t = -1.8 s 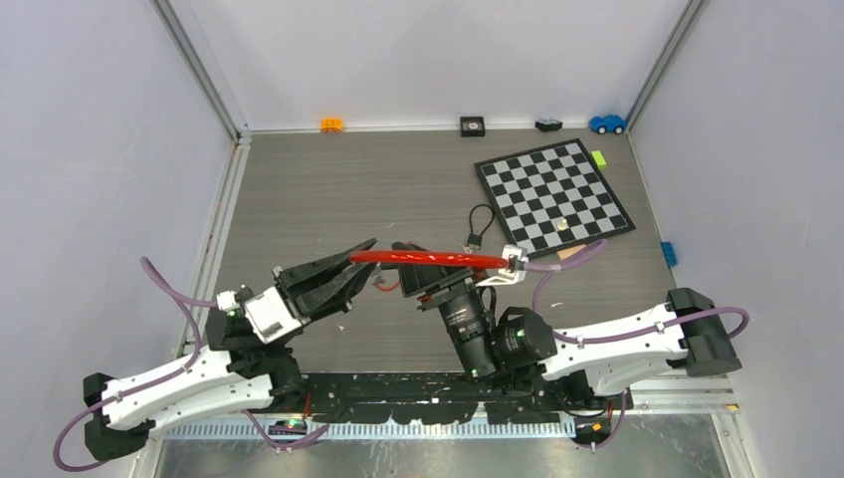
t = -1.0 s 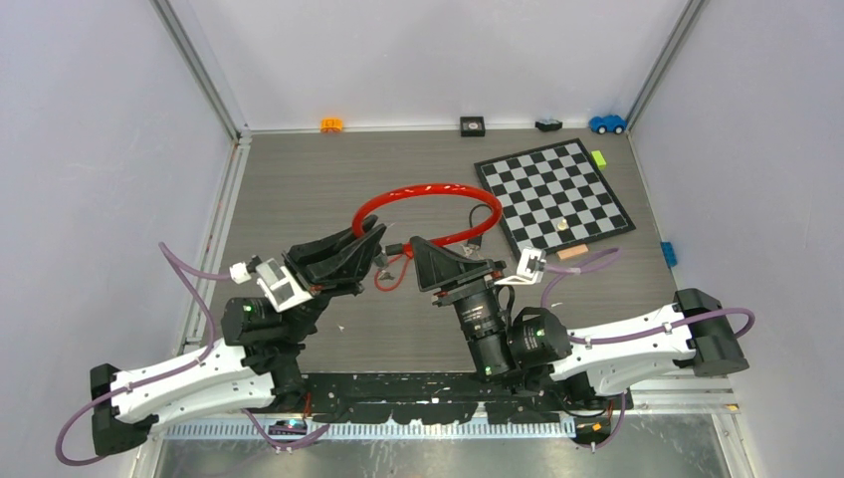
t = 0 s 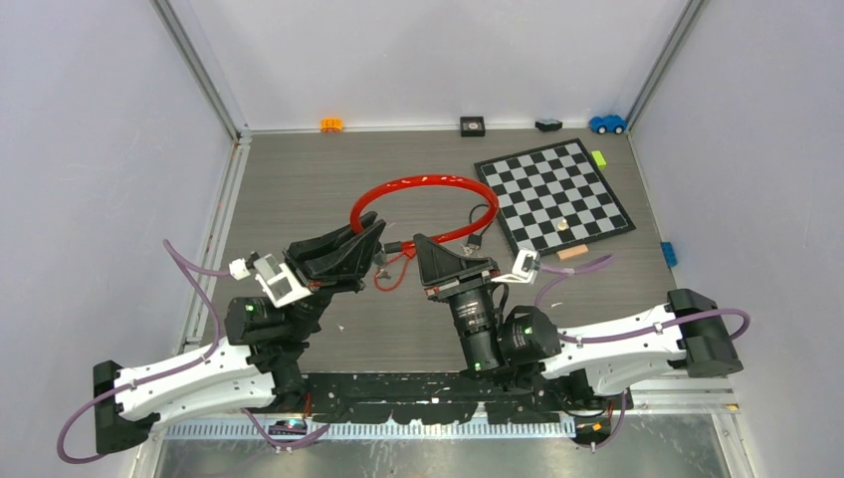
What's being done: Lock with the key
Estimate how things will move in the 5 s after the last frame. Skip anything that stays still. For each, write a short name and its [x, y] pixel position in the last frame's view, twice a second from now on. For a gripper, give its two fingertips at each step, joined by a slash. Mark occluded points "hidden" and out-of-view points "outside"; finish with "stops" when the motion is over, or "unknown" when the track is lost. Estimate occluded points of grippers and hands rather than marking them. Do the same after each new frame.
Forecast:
large red cable lock: [421, 217] [408, 213] [413, 215] [409, 233] [430, 226] [449, 219] [457, 217] [460, 218] [464, 217] [461, 218] [458, 210]
silver keys on a ring: [381, 268] [368, 268] [369, 269] [374, 274] hidden hidden [404, 268] [404, 265] [404, 263] [402, 265] [403, 273]
robot's left gripper: [376, 214]/[380, 218] [366, 210]/[370, 214] [366, 212]/[371, 218] [364, 208]/[384, 235] [380, 208]/[409, 246] [391, 216]/[419, 254] [382, 219]/[405, 253] [385, 224]/[407, 257] [396, 237]/[415, 271] [399, 243]/[411, 264] [401, 246]/[408, 257]
robot's right gripper: [417, 236]/[420, 237] [403, 237]/[406, 238] [405, 236]/[406, 237] [401, 245]/[404, 246] [428, 238]/[430, 240] [433, 237]/[434, 240] [438, 235]/[440, 237] [440, 234]/[442, 236] [445, 232]/[446, 234] [440, 233]/[441, 236] [438, 233]/[439, 236]

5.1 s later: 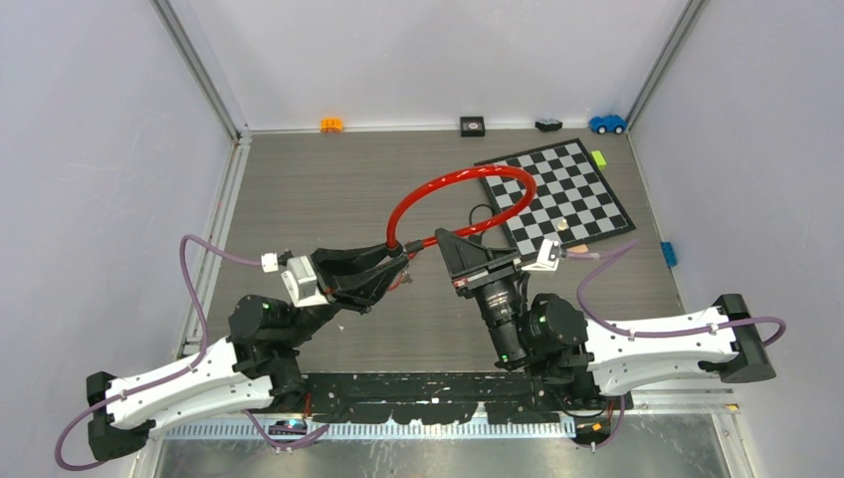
large red cable lock: [458, 209] [454, 209] [431, 231] [428, 218] [420, 209] [404, 199] [381, 185] [370, 170] [376, 173] [381, 177] [358, 174]
silver keys on a ring: [404, 275] [401, 273] hidden hidden hidden hidden hidden [356, 275] [359, 278] [365, 282] [372, 283]
robot's left gripper: [401, 245]/[408, 256] [399, 242]/[408, 256] [408, 249]/[415, 261] [404, 246]/[412, 256] [389, 238]/[397, 246] [381, 231]/[390, 238] [364, 224]/[370, 231] [360, 215]/[365, 222] [364, 218]/[369, 226] [368, 222]/[372, 231] [372, 226]/[376, 235]
robot's right gripper: [437, 232]/[438, 234] [434, 231]/[435, 233] [416, 245]/[417, 247] [413, 245]/[417, 249] [426, 238]/[436, 245] [426, 249]/[440, 254] [414, 265]/[435, 255] [393, 268]/[416, 246] [432, 192]/[447, 197] [422, 178]/[425, 179] [400, 164]/[405, 163]

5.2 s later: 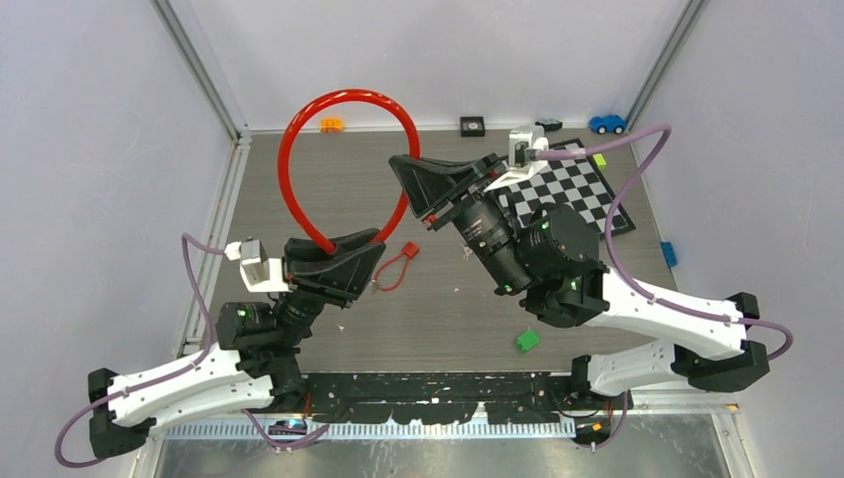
large red cable lock: [348, 173] [326, 189] [313, 207] [294, 217] [250, 217] [213, 221] [222, 218] [211, 211] [191, 211] [163, 216] [169, 215]
silver keys on a ring: [374, 284] [391, 287] [394, 289] [384, 291] [361, 285] [337, 283] [344, 297] [336, 289] [323, 290] [305, 291] [309, 291]
robot's left gripper: [381, 230]/[385, 240] [401, 240]/[405, 250] [395, 248]/[399, 258] [380, 246]/[384, 258] [354, 240]/[357, 251] [320, 242]/[322, 255] [340, 254]/[340, 268] [326, 247]/[325, 261] [311, 246]/[309, 260] [289, 249]/[287, 264] [292, 250]/[290, 266]
robot's right gripper: [391, 161]/[396, 159] [358, 168]/[363, 164] [337, 186]/[342, 182] [338, 211]/[347, 202] [337, 250]/[358, 224] [376, 272]/[392, 237] [374, 304]/[377, 270] [361, 278]/[363, 255] [353, 267]/[356, 251] [355, 257]/[359, 245] [320, 276]/[323, 271]

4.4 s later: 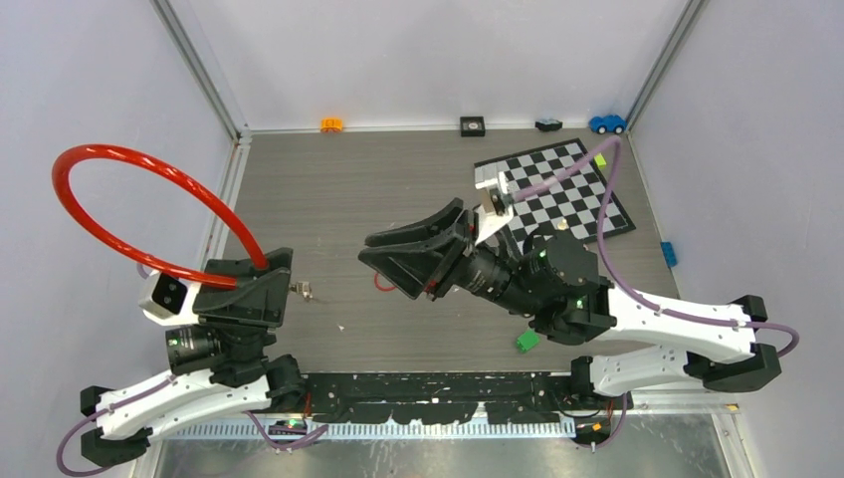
large red cable lock: [162, 217] [168, 215] [174, 214] [174, 214] [173, 215] [175, 215] stops
robot's left gripper: [290, 249]/[288, 264] [292, 250]/[290, 266] [302, 248]/[300, 264] [303, 248]/[301, 263] [301, 248]/[299, 263] [301, 248]/[298, 263] [308, 249]/[306, 265] stops
robot's right gripper: [360, 253]/[365, 239] [321, 275]/[325, 270] [318, 281]/[321, 277] [314, 288]/[316, 285] [311, 290]/[312, 288] [312, 288]/[312, 288] [317, 290]/[317, 290] [316, 285]/[316, 285] [326, 305]/[332, 283] [354, 295]/[352, 280] [350, 257]/[343, 253]

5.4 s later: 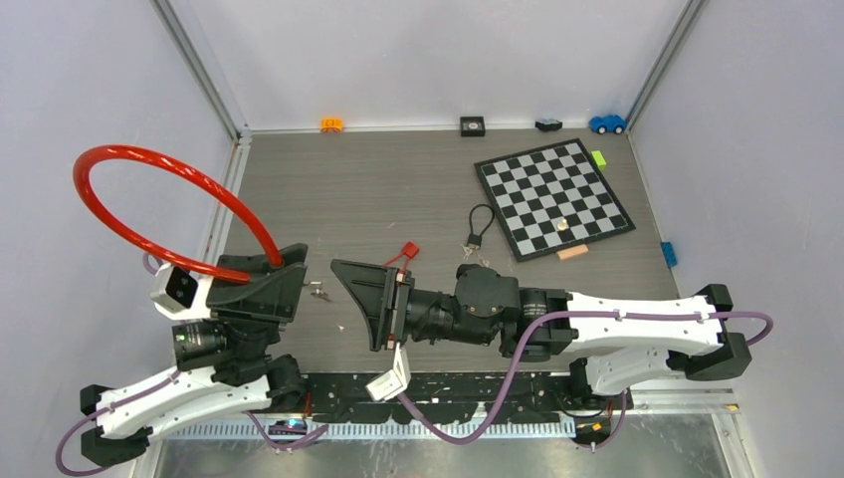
large red cable lock: [179, 214] [175, 215] [175, 215] [179, 214] [181, 213] [182, 211] [192, 216] [197, 214] [205, 201] stops
robot's right gripper: [338, 268]/[330, 267] [329, 277]/[322, 277] [320, 284]/[314, 285] [311, 288]/[307, 289] [310, 288]/[307, 288] [308, 284]/[308, 278] [316, 296]/[317, 286] [316, 298]/[318, 287] [316, 291]/[318, 281] [339, 315]/[343, 276] [346, 318]/[348, 283]

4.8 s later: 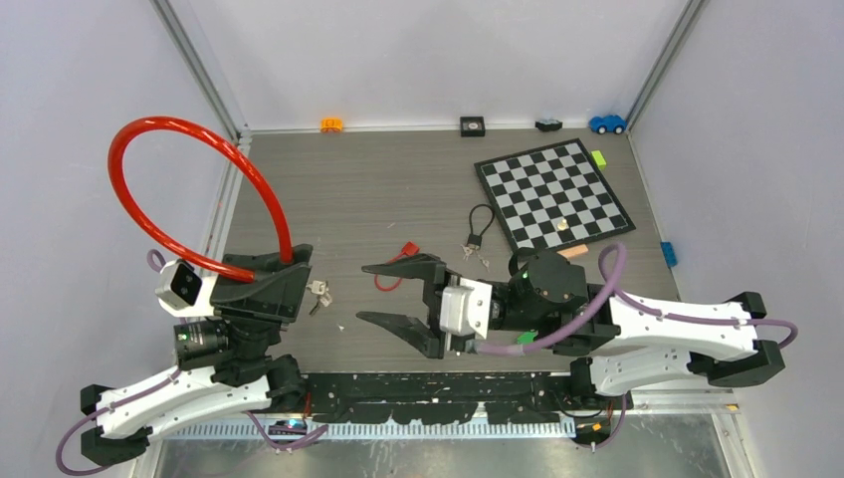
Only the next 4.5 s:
large red cable lock: [202, 201] [199, 201] [197, 201] [195, 201] [195, 200] [200, 198] [211, 200] [221, 201] [230, 202] [245, 203]
robot's left gripper: [310, 245]/[308, 259] [307, 245]/[305, 259] [305, 245]/[303, 258] [305, 244]/[302, 258] [304, 244]/[302, 258] [306, 243]/[303, 257] [314, 245]/[313, 258] [324, 246]/[323, 258] [331, 247]/[330, 260] [338, 249]/[337, 262]
robot's right gripper: [356, 312]/[360, 270] [321, 327]/[321, 304] [311, 310]/[313, 293] [302, 295]/[304, 281] [305, 291]/[306, 282] [307, 284]/[307, 284] [315, 286]/[315, 286] [323, 288]/[323, 288] [329, 289]/[329, 289] [340, 290]/[340, 290]

